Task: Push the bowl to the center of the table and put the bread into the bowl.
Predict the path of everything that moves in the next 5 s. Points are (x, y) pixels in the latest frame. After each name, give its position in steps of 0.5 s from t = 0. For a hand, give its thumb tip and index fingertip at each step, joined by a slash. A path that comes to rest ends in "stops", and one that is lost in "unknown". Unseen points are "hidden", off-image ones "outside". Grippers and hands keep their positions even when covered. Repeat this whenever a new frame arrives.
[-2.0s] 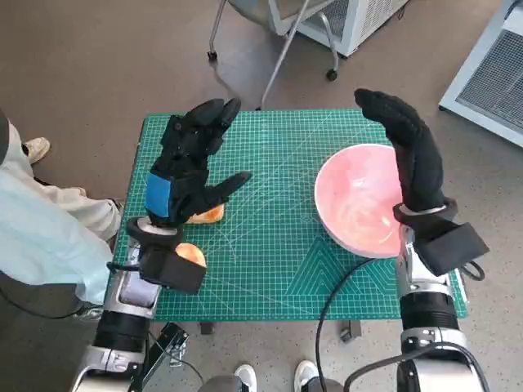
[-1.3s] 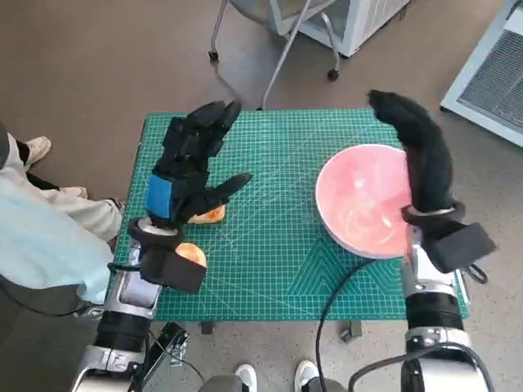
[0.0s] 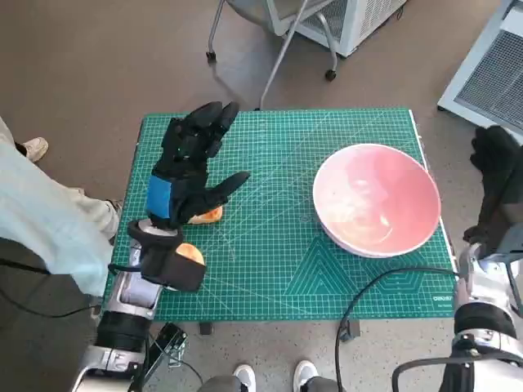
pink bowl: (377, 201) (377, 201) (377, 201) (349, 198) (322, 195) (303, 194) stops
hand on the left: (248, 174)/(237, 104) (248, 173)/(238, 104) (245, 176)/(236, 107) (237, 179)/(227, 110) (230, 182)/(218, 113) (222, 187)/(210, 116) (214, 188)/(200, 119) (192, 201)/(191, 131) (175, 214)/(184, 137) (172, 218)/(191, 145) (174, 220)/(202, 153)
hand on the right: (521, 146)/(495, 128) (498, 154)/(467, 147) (479, 167)/(442, 159) (456, 158)/(419, 149) (433, 148)/(395, 138) (416, 139)/(377, 130) (420, 133)/(383, 125) (448, 109)/(405, 90) (452, 129)/(387, 91) (448, 139)/(377, 94) (442, 142)/(371, 95)

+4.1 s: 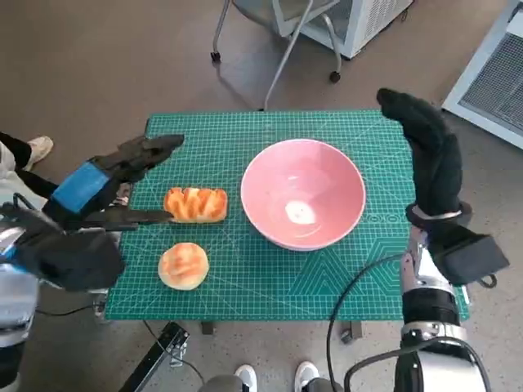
oblong ridged bread: (191, 205) (191, 205) (191, 205) (191, 205) (192, 205) (193, 204) (184, 199) (178, 197) (176, 168) (198, 124) (237, 128)
hand on the left: (172, 216)/(183, 138) (173, 219)/(193, 146) (174, 221)/(204, 155) (175, 223)/(214, 163) (176, 222)/(213, 171) (178, 221)/(211, 179) (172, 217)/(204, 177) (168, 215)/(201, 180) (167, 188)/(199, 149) (190, 148)/(225, 104) (226, 149)/(268, 109)
hand on the right: (452, 136)/(381, 93) (446, 139)/(376, 94) (441, 143)/(370, 95) (436, 147)/(365, 96) stops

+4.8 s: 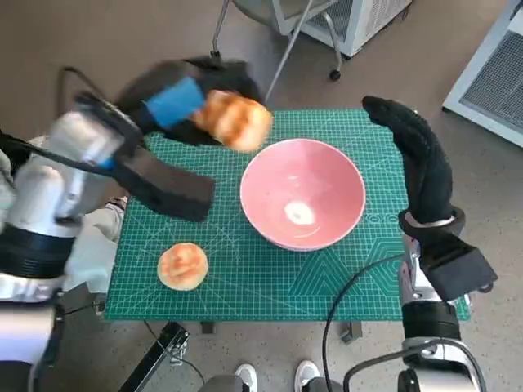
oblong ridged bread: (230, 118) (248, 141) (267, 164) (286, 187) (292, 196) (298, 205) (301, 208) stops
hand on the left: (220, 143)/(260, 101) (236, 158)/(279, 120) (251, 173)/(299, 139) (267, 189)/(319, 158) (237, 201)/(290, 166) (207, 212)/(262, 173) (155, 248)/(216, 194) (150, 275)/(210, 215) (151, 293)/(207, 232) (163, 294)/(212, 242) (173, 286)/(217, 250)

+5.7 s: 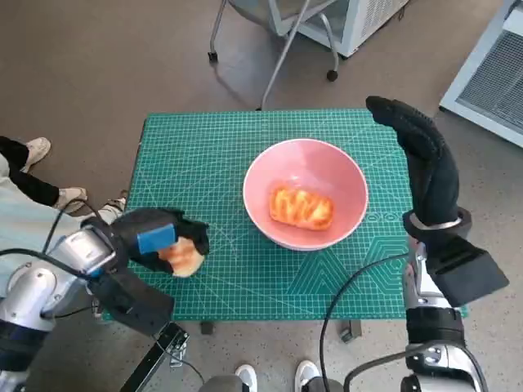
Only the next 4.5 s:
round bread bun: (180, 253) (175, 226) (202, 184) (272, 183) (300, 197) (300, 195) (291, 215) (296, 224) stops
hand on the left: (172, 271)/(205, 251) (168, 245)/(201, 223) (191, 205)/(230, 180) (258, 200)/(299, 184) (289, 213)/(326, 197) (290, 212)/(335, 188) (301, 207)/(349, 166) (286, 184)/(320, 127) (272, 174)/(289, 104) (259, 167)/(261, 86)
hand on the right: (445, 149)/(369, 100) (446, 150)/(369, 101) (450, 151)/(373, 103) (450, 151)/(373, 103) (450, 150)/(373, 102) (451, 150)/(374, 102) (447, 152)/(370, 103) (455, 136)/(375, 85) (457, 128)/(376, 75) (457, 123)/(375, 68)

